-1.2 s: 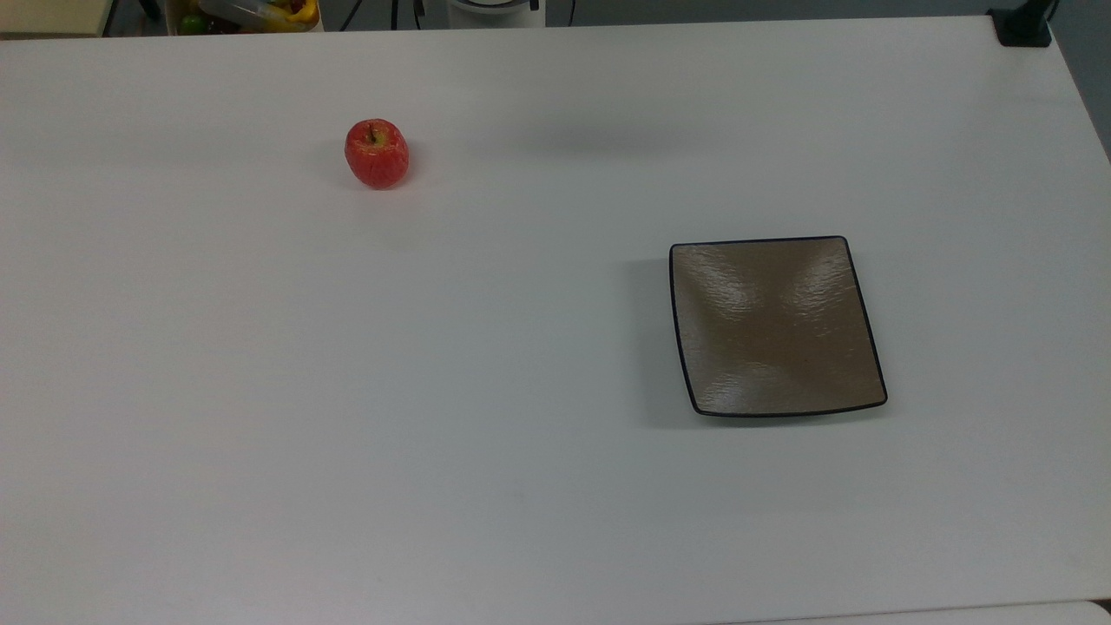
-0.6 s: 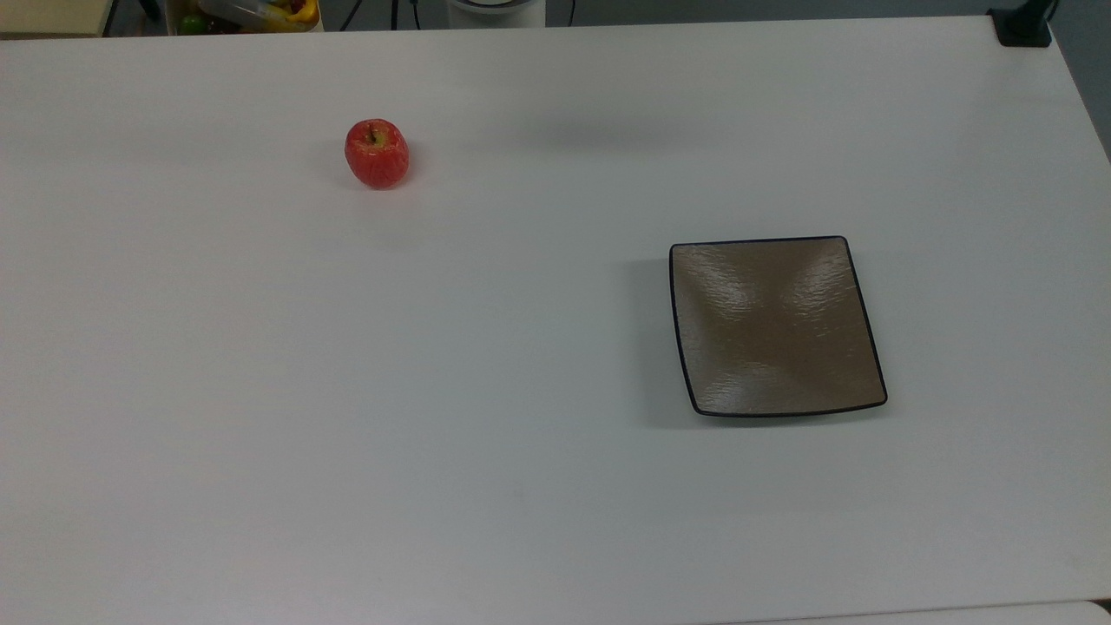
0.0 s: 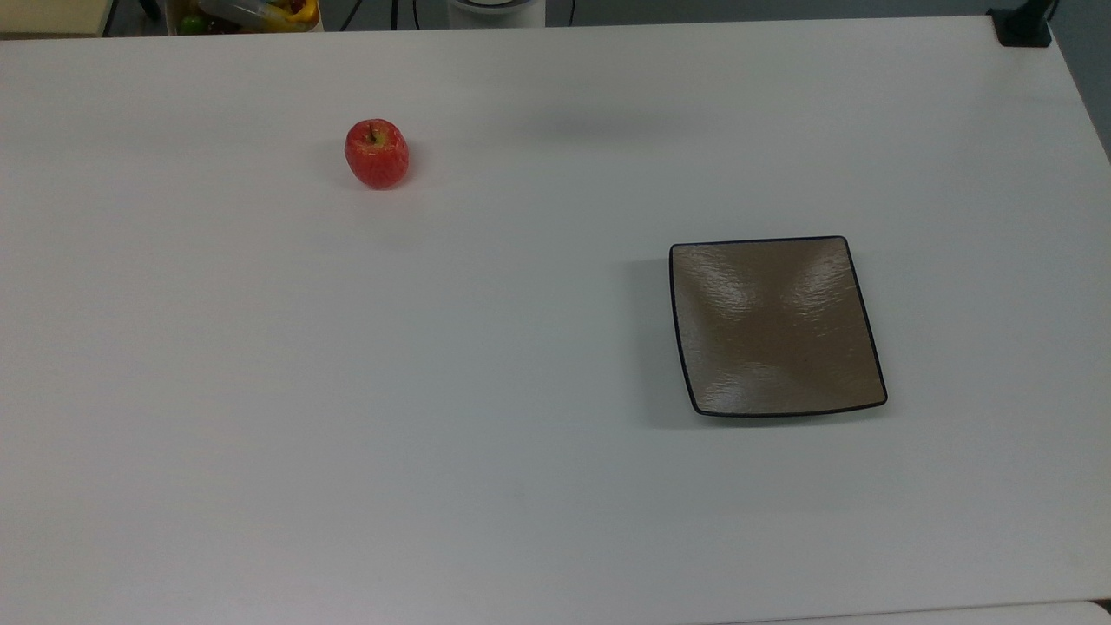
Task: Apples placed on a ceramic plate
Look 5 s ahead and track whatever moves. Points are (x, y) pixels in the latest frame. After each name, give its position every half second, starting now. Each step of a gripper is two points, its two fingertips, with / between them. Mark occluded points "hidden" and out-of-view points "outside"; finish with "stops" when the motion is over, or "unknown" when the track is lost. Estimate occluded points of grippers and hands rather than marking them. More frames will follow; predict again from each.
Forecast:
red apple: (377, 153) (377, 153) (377, 153) (377, 153) (377, 153) (377, 153) (377, 153) (376, 153) (369, 146) (352, 95) (417, 43)
gripper: outside outside (351, 12)/outside (359, 78)/(437, 56) (350, 121)/(424, 101) (345, 149)/(416, 131) (337, 159)/(405, 141) (342, 167)/(406, 149) (342, 164)/(395, 149) (318, 107)/(380, 93) (362, 44)/(433, 24)

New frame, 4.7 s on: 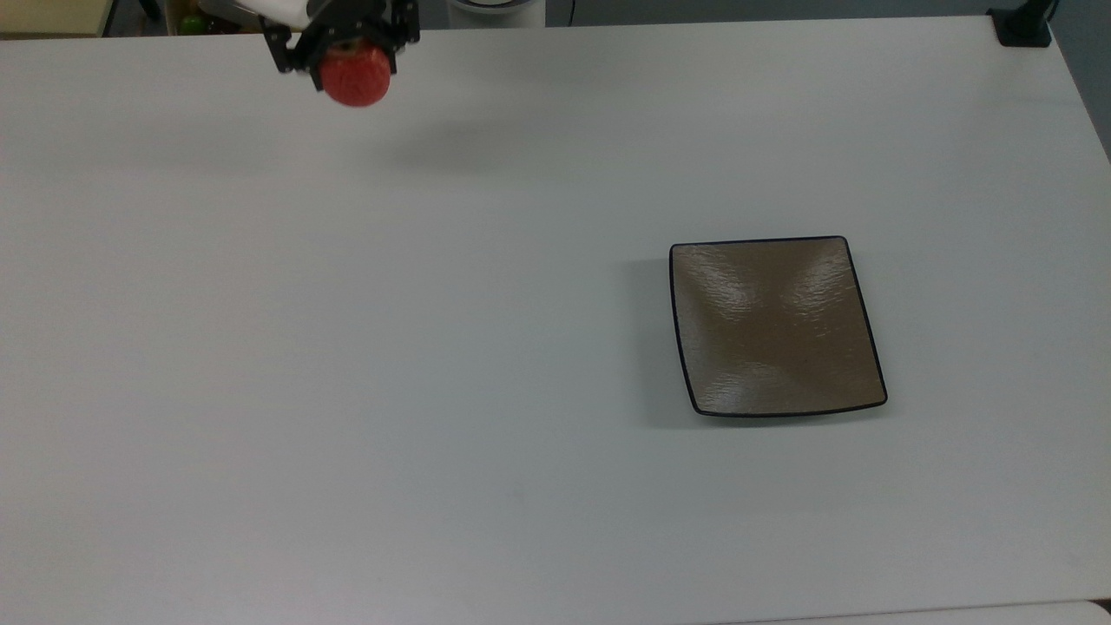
red apple: (354, 71) (449, 29) (627, 96) (738, 222) (783, 291) (781, 308) (780, 322) stops
gripper: (322, 81)/(388, 65) (403, 40)/(476, 21) (581, 101)/(654, 88) (702, 238)/(771, 225) (753, 303)/(814, 288) (745, 325)/(804, 311) (737, 327)/(809, 309) (754, 322)/(834, 303) (696, 217)/(794, 204) (554, 25)/(661, 26) outside

